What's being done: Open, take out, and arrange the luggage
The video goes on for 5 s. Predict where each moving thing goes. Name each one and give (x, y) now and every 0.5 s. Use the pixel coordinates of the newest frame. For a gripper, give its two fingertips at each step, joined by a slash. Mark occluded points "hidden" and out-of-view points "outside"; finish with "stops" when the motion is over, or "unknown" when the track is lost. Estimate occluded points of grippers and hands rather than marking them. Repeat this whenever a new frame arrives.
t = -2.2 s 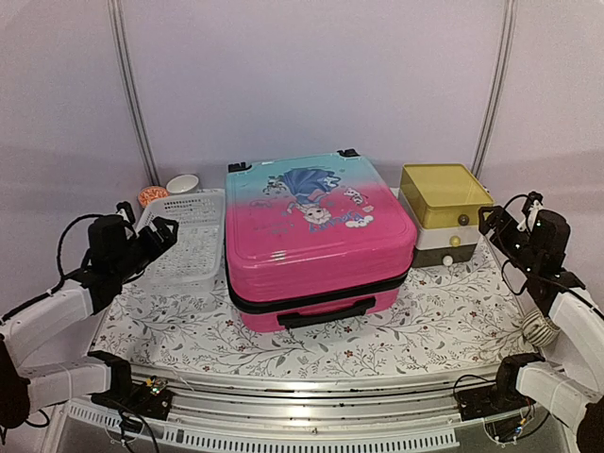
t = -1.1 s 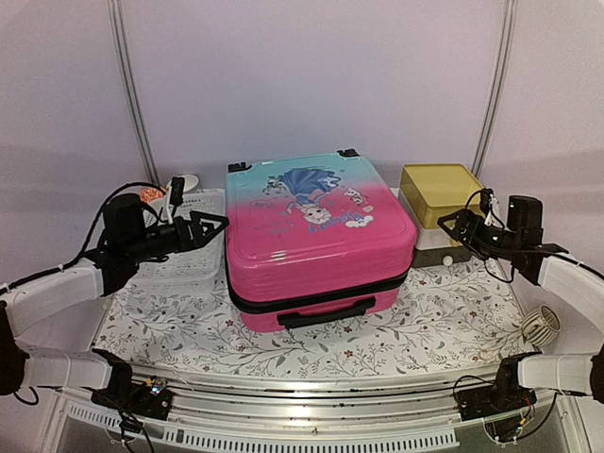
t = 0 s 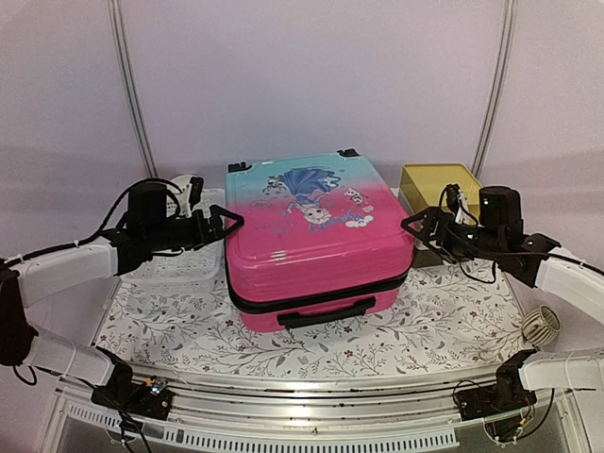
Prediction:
pink and teal suitcase: (314, 238) (318, 238) (317, 238) (306, 240) (294, 243) (295, 241) stops
robot's left gripper: (223, 231)/(243, 221) (234, 235)/(255, 224) (215, 231)/(238, 219) (199, 220)/(222, 210) (209, 225)/(230, 214) (227, 207)/(250, 195) (228, 189)/(253, 181) (200, 179)/(227, 177) (178, 226)/(204, 227) (182, 239)/(207, 240) (185, 240)/(210, 240)
robot's right gripper: (403, 224)/(423, 241) (407, 219)/(430, 236) (388, 218)/(413, 227) (366, 243)/(391, 239) (373, 237)/(399, 238) (370, 246)/(392, 247) (360, 247)/(382, 245) (379, 259)/(400, 244) (385, 294)/(401, 276) (385, 306)/(398, 281) (384, 311)/(397, 285)

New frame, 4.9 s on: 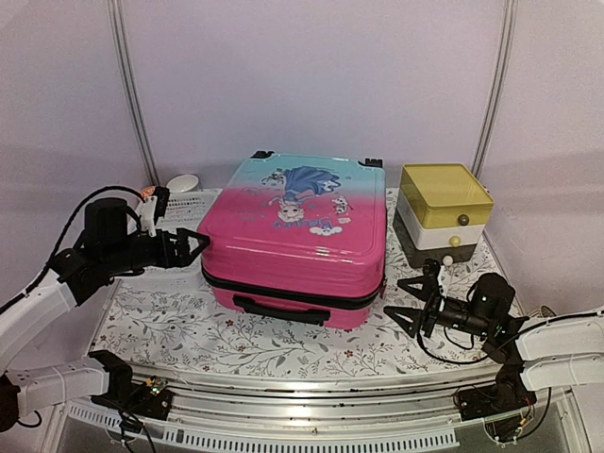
robot's left gripper: (185, 240)/(210, 241) (188, 242)/(213, 243) (186, 237)/(210, 235) (189, 228)/(211, 224) (193, 224)/(215, 220) (194, 225)/(216, 221) (196, 227)/(219, 224) (201, 228)/(221, 224) (206, 228)/(227, 224) (207, 228)/(229, 223) (210, 231)/(233, 226)
robot's right gripper: (384, 310)/(397, 284) (383, 314)/(396, 287) (382, 317)/(392, 294) (380, 321)/(388, 303) (379, 305)/(386, 293) (379, 294)/(383, 286) (381, 289)/(382, 289) (381, 299)/(381, 299) (377, 306)/(377, 305) (368, 310)/(369, 309) (370, 309)/(371, 309)

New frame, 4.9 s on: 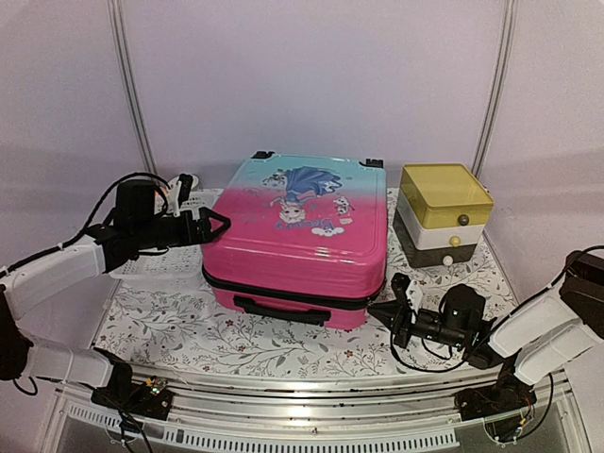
pink and teal suitcase: (298, 239) (301, 240) (304, 241) (308, 242) (312, 242) (312, 238) (309, 233) (308, 232) (308, 230) (309, 230) (312, 228)
robot's left gripper: (208, 229)/(231, 224) (212, 234)/(236, 228) (213, 234)/(238, 228) (218, 237)/(243, 231) (216, 241)/(242, 239) (194, 231)/(220, 227) (185, 230)/(210, 223) (191, 231)/(216, 228) (202, 229)/(224, 227) (211, 232)/(230, 227) (224, 238)/(242, 233)
robot's right gripper: (368, 309)/(368, 309) (372, 310)/(372, 310) (369, 312)/(369, 312) (347, 315)/(348, 314) (356, 307)/(369, 291) (367, 298)/(394, 277) (366, 261)/(401, 256) (368, 261)/(402, 257) (367, 260)/(400, 258) stops

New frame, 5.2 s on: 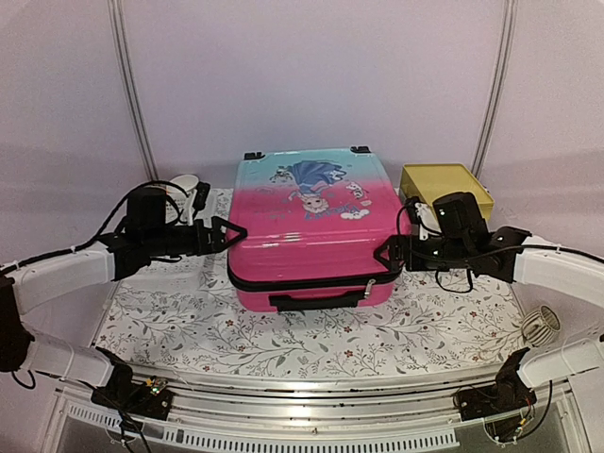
robot's left gripper: (230, 239)/(247, 235) (246, 255)/(261, 251) (234, 248)/(253, 246) (231, 247)/(251, 246) (236, 250)/(255, 250) stops
robot's right gripper: (376, 253)/(407, 254) (391, 238)/(422, 241) (405, 234)/(431, 231) (406, 274)/(427, 264) (394, 299)/(413, 280) (391, 295)/(410, 278) (388, 287)/(404, 275) (382, 287)/(398, 276) (383, 281)/(395, 274) (384, 277)/(386, 275) (387, 280)/(388, 279)

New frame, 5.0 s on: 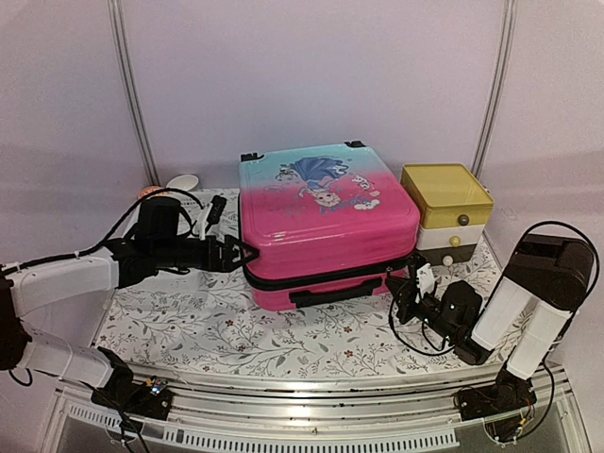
robot's left gripper: (239, 253)/(258, 254) (245, 257)/(263, 257) (254, 259)/(272, 259) (268, 267)/(288, 266) (262, 274)/(283, 278) (259, 289)/(278, 299) (260, 296)/(279, 309) (268, 293)/(289, 307) (275, 288)/(299, 308) (276, 296)/(303, 311) (285, 298)/(309, 308)
robot's right gripper: (387, 280)/(388, 279) (346, 289)/(348, 287) (318, 298)/(319, 296) (302, 306)/(303, 304) (294, 322)/(301, 309) (302, 320)/(320, 287) (307, 272)/(336, 238) (309, 249)/(343, 225) (313, 246)/(347, 223) (330, 248)/(365, 225) (335, 230)/(372, 211)

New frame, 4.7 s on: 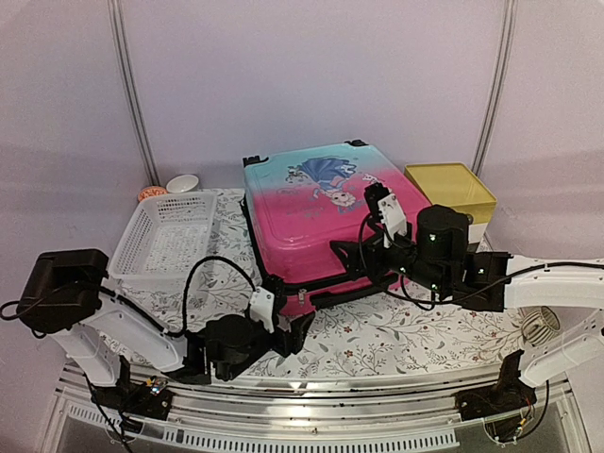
robot's left gripper: (286, 299)/(313, 313) (285, 297)/(308, 306) (296, 296)/(313, 303) (303, 297)/(321, 299) (300, 302)/(307, 303) (275, 302)/(275, 302) (281, 296)/(287, 297) (288, 297)/(303, 302) (282, 300)/(300, 306) (272, 306)/(291, 314) (265, 309)/(284, 319)
robot's right gripper: (331, 244)/(367, 222) (336, 228)/(373, 209) (338, 224)/(375, 205) (341, 218)/(379, 201) (345, 216)/(382, 200) (342, 219)/(378, 202) (338, 226)/(373, 209) (351, 240)/(382, 221) (347, 256)/(375, 229) (412, 200)/(440, 199) (408, 196)/(426, 204)

